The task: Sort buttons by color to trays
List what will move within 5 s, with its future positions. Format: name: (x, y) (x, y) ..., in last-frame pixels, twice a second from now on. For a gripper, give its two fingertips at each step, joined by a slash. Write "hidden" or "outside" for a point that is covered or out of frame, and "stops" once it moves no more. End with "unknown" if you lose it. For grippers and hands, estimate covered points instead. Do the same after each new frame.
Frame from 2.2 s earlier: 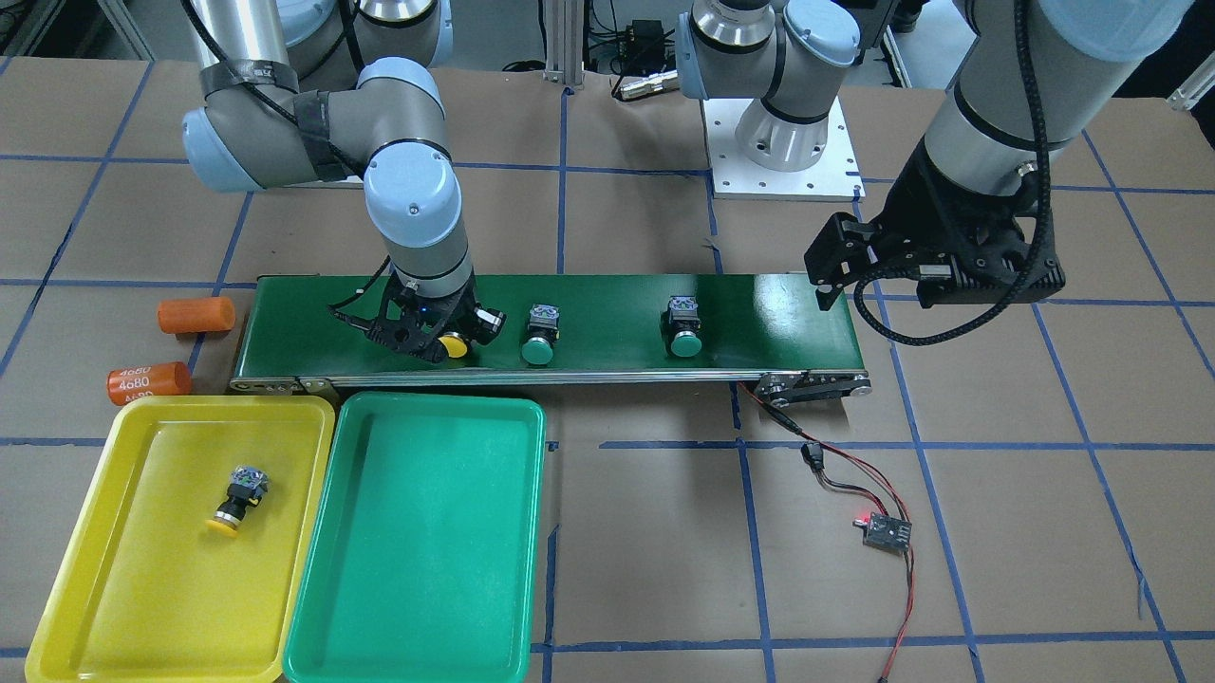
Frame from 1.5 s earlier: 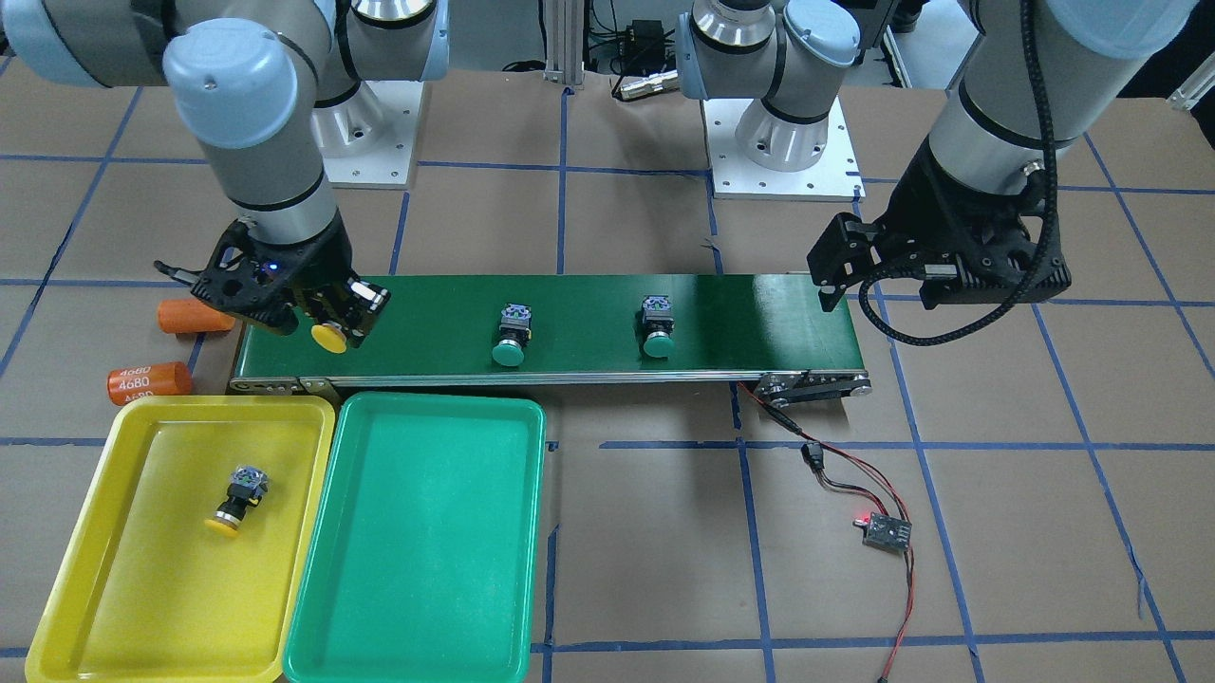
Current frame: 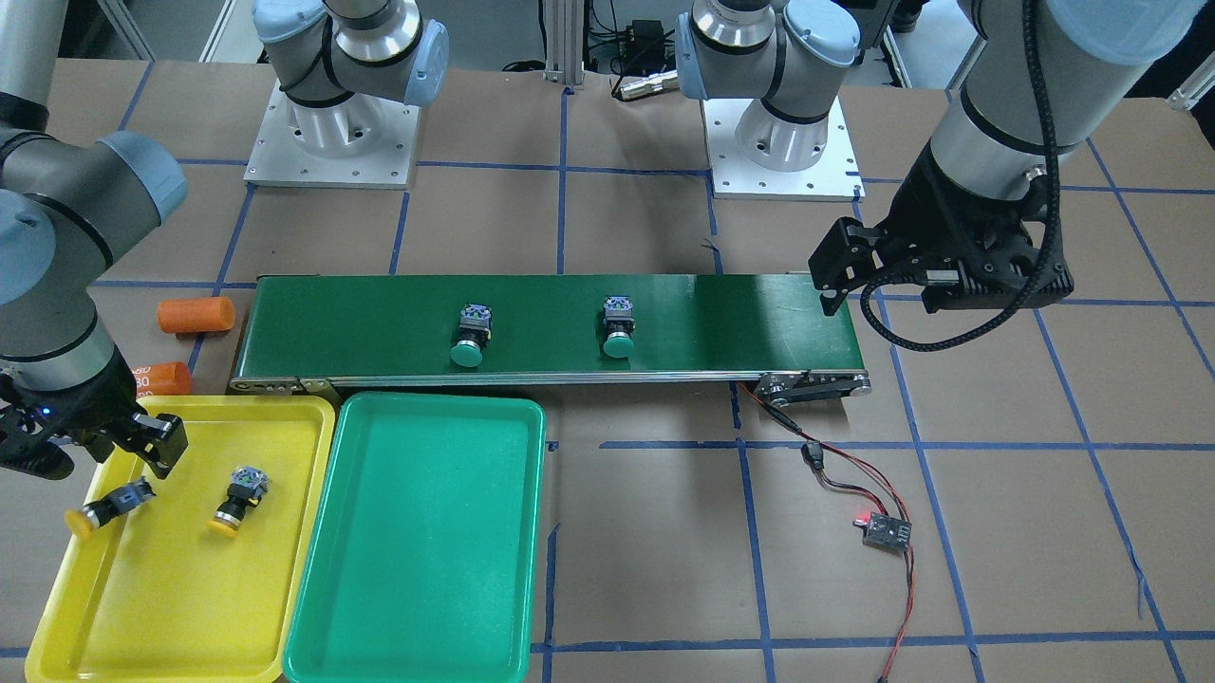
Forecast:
yellow push button: (110, 507) (119, 514) (128, 522) stops
green push button: (471, 334) (454, 335) (436, 335) (419, 336) (404, 337) (389, 338) (379, 339) (370, 371) (361, 418) (376, 436) (399, 446)
green push button: (617, 326) (601, 326) (585, 326) (570, 327) (555, 327) (540, 328) (529, 328) (514, 328) (498, 328) (483, 329) (468, 329)
robot's right gripper: (173, 471)/(108, 454) (228, 399)/(151, 375) (329, 311)/(256, 287) (403, 296)/(334, 277) (422, 320)/(356, 303) (423, 335)/(369, 320) (404, 333)/(375, 325) (388, 362)/(356, 355) (386, 421)/(352, 416) (416, 415)/(360, 417) (421, 385)/(345, 382)

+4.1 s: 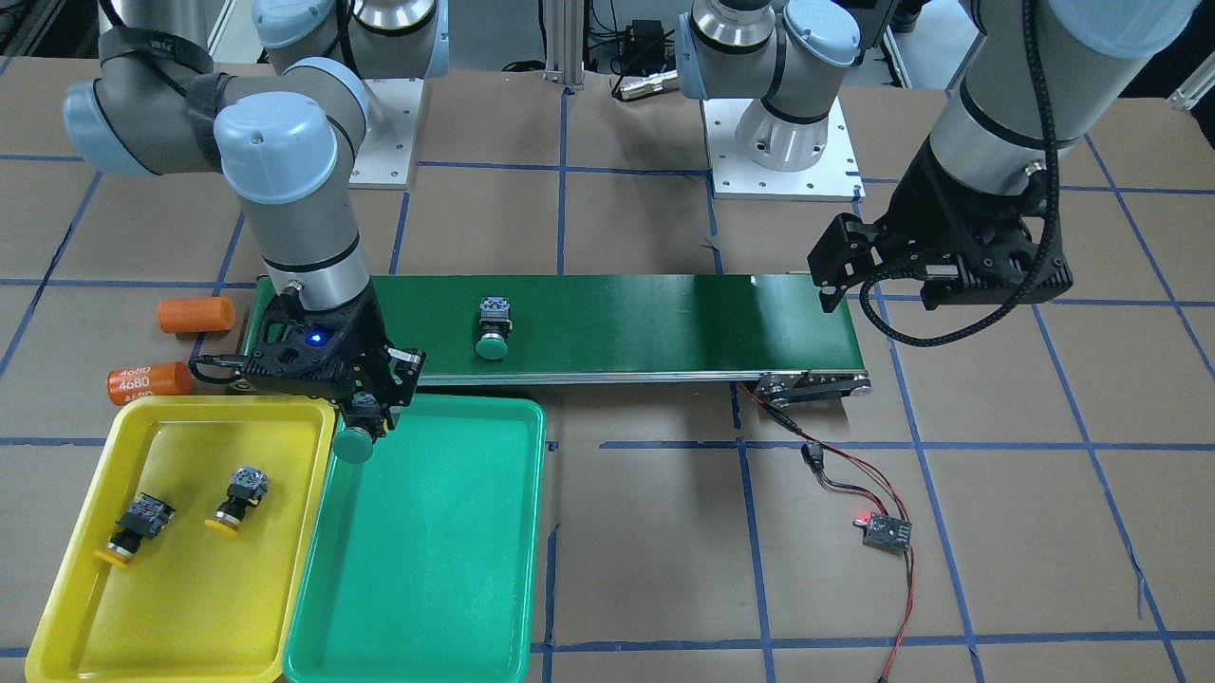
green push button: (359, 429) (381, 439) (404, 449) (427, 459) (427, 459) (427, 459) (427, 459) (426, 457) (423, 452) stops
green push button: (494, 328) (479, 329) (465, 329) (450, 330) (437, 330) (424, 330) (408, 336) (411, 373) (447, 443) (483, 514) (505, 558)
robot's right gripper: (393, 423)/(357, 420) (425, 410)/(348, 413) (423, 374)/(349, 367) (452, 353)/(382, 342) (459, 339)/(392, 328) (453, 338)/(389, 327) (427, 335)/(394, 328) (419, 368)/(384, 362) (435, 435)/(397, 431) (455, 454)/(396, 449) (457, 441)/(374, 434)

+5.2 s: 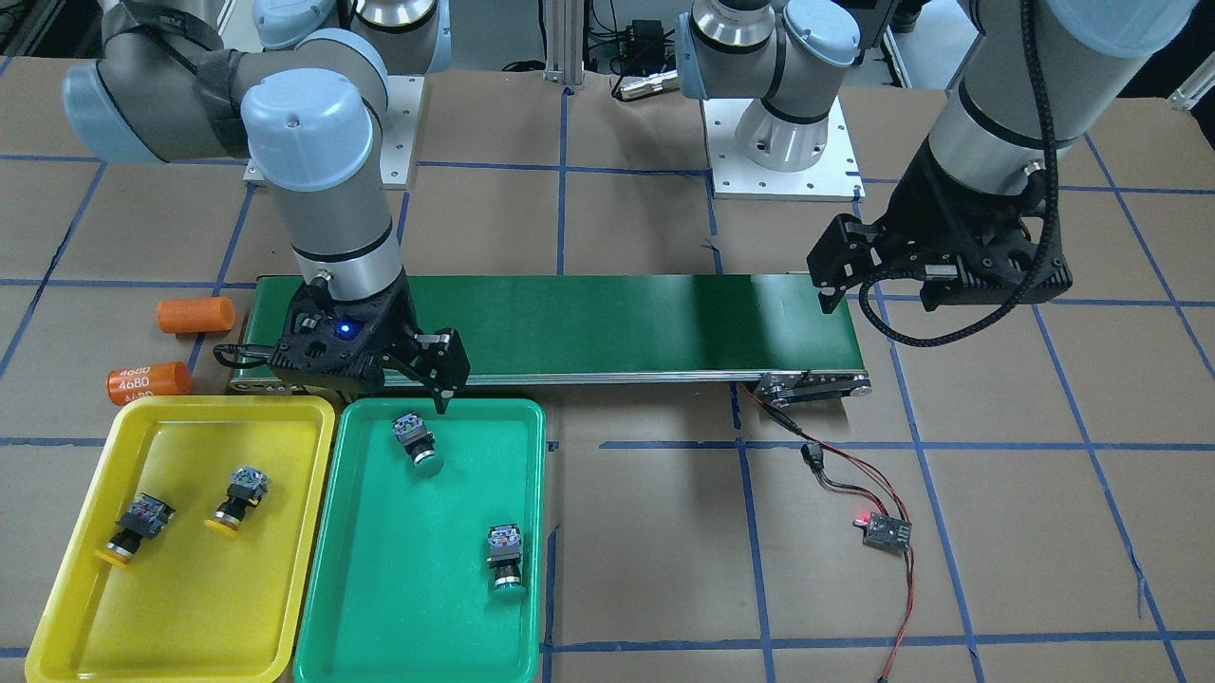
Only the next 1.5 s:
robot's right gripper: (443, 413)/(362, 403) (397, 325)/(317, 313) (359, 230)/(277, 215) (354, 215)/(271, 201)

